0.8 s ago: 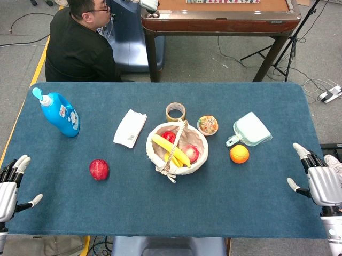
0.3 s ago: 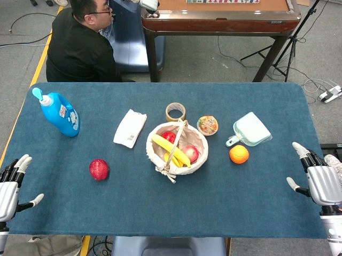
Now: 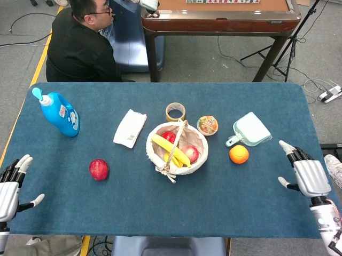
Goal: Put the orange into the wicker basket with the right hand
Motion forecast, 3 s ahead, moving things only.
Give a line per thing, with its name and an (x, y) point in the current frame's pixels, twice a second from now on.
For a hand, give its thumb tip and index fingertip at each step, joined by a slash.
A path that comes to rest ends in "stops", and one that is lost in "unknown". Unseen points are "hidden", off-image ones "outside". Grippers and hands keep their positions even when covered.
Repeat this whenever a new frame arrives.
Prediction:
orange: (239, 154) (239, 154) (239, 154) (236, 155) (217, 146) (193, 145) (183, 138)
left robot hand: (44, 195)/(32, 158) (42, 196)/(29, 159) (40, 197)/(27, 160) (39, 197)/(26, 160) (38, 197)/(25, 160) (36, 197)/(22, 161) (35, 197)/(20, 161)
right robot hand: (279, 178)/(280, 141) (254, 169)/(247, 134) (245, 166)/(237, 134) (240, 163)/(230, 142) (223, 155)/(216, 133) (206, 155)/(198, 123) (230, 158)/(223, 127)

